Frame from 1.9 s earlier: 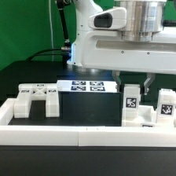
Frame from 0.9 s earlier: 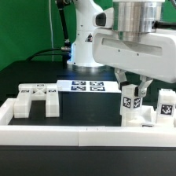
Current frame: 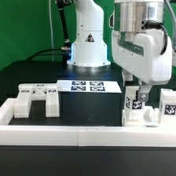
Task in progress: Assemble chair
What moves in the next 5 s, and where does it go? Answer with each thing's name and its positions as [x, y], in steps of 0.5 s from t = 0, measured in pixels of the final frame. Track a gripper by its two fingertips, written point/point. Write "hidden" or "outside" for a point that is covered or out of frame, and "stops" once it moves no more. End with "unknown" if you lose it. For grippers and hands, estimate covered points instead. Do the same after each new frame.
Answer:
gripper: [130, 91]/[139, 98] [125, 90]/[146, 99] [123, 92]/[154, 98] [119, 93]/[153, 96] [118, 95]/[151, 95] [126, 95]/[142, 95] [127, 95]/[141, 96] [128, 94]/[140, 98] [131, 94]/[139, 98] [127, 92]/[145, 100] [121, 93]/[151, 99]

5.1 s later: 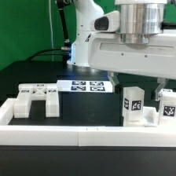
gripper: [120, 93]/[152, 99] [118, 95]/[152, 97] [116, 99]/[148, 98] [120, 99]/[144, 98] [125, 99]/[139, 100] [125, 98]/[138, 101] [126, 99]/[138, 102] [124, 97]/[142, 104] [119, 98]/[150, 103] [116, 98]/[150, 101] [116, 99]/[148, 99]

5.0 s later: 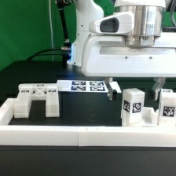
white chair leg: [133, 107] [132, 107] [132, 107] [132, 108] [131, 108] [133, 108] [135, 109] stops
gripper: [116, 99]/[148, 99] [121, 100]/[141, 100] [123, 100]/[138, 101] [123, 100]/[136, 102] [125, 99]/[135, 103] [130, 99]/[135, 103] [129, 98]/[137, 104] [125, 94]/[149, 102] [119, 96]/[151, 101] [118, 97]/[152, 99] [121, 98]/[146, 99]

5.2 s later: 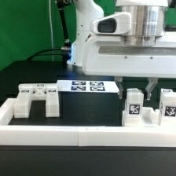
white chair leg: [134, 109] [135, 109] [135, 108] [136, 108] [136, 108] [137, 109] [137, 109] [138, 109] [138, 109] [137, 109] [134, 108]
gripper: [126, 98]/[141, 99] [127, 97]/[142, 100] [129, 97]/[140, 100] [134, 96]/[141, 101] [131, 95]/[145, 103] [126, 95]/[155, 102] [123, 97]/[156, 101] [121, 98]/[155, 100] [122, 99]/[150, 99] [128, 99]/[143, 99] [127, 98]/[142, 99]

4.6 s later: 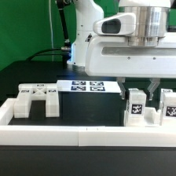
white chair leg: [136, 109] [133, 108] [133, 108] [133, 108] [133, 108] [133, 108] [133, 108] [133, 108] [132, 107] [130, 98] [128, 83]
white chair seat: [151, 122] [149, 122] [149, 122] [149, 122] [149, 122] [149, 122] [149, 122] [149, 122] [147, 122] [145, 113] [143, 99]
white chair leg: [171, 110] [169, 110] [169, 110] [169, 110] [169, 110] [169, 110] [169, 110] [169, 110] [167, 109] [166, 99] [164, 84]
gripper: [129, 99]/[143, 99] [126, 97]/[142, 99] [118, 96]/[150, 101] [119, 86]/[152, 89] [119, 86]/[151, 89] [121, 91]/[152, 93] [116, 103]/[147, 107] [114, 113]/[144, 117] [115, 117]/[138, 121] [119, 117]/[134, 120] [116, 98]/[131, 100]

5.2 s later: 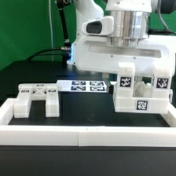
white chair leg: [126, 81] [112, 87] [99, 95] [91, 104] [85, 115] stops
white chair seat: [141, 96] [128, 97] [116, 97] [110, 94] [104, 96] stops
white chair leg: [161, 82] [148, 88] [133, 97] [124, 107] [116, 118] stops
gripper: [114, 93]/[129, 95] [104, 89]/[118, 92] [95, 86]/[109, 89] [89, 81]/[103, 85] [80, 82]/[102, 89] [76, 82]/[102, 91] [71, 84]/[97, 93] [70, 87]/[97, 96] [68, 91]/[97, 98] [75, 94]/[104, 100] [65, 93]/[97, 96]

